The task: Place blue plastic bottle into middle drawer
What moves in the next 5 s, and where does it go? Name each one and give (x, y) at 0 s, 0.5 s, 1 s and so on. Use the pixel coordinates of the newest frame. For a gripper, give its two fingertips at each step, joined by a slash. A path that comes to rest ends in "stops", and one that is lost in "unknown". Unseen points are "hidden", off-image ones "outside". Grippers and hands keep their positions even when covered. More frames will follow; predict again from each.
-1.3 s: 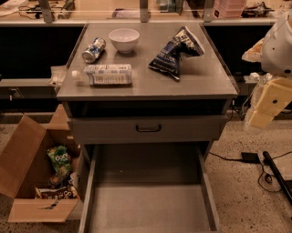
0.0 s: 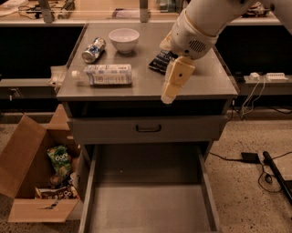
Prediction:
clear plastic bottle with blue and white label: (104, 75) (104, 75) (104, 75) (104, 75) (104, 75) (104, 75) (104, 75) (107, 72) (109, 65) (111, 59) (109, 60)
robot gripper with yellow fingers: (167, 101)/(161, 46) (163, 100)/(158, 45) (148, 89)/(146, 39) (127, 76)/(129, 33) (108, 69)/(114, 32) (113, 82)/(120, 47) (115, 96)/(122, 62) (118, 93)/(125, 65) (122, 84)/(129, 59) (126, 77)/(132, 53) (125, 79)/(131, 53)

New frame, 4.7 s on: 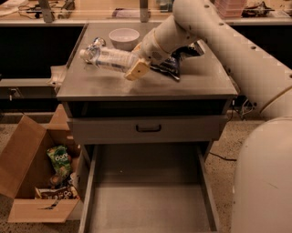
clear plastic bottle with blue and white label: (111, 60) (108, 60) (112, 53) (129, 78) (139, 108) (140, 112) (152, 134) (164, 159) (172, 179) (169, 186) (164, 189)
robot gripper with yellow fingers: (127, 78)/(133, 53) (124, 79)/(130, 53) (128, 75)/(135, 47) (146, 101)/(151, 71) (154, 129)/(160, 101) (155, 132)/(161, 105) (164, 155)/(171, 129) (174, 181)/(181, 156) (182, 200)/(188, 177) (179, 204)/(185, 183) (174, 206)/(180, 186)

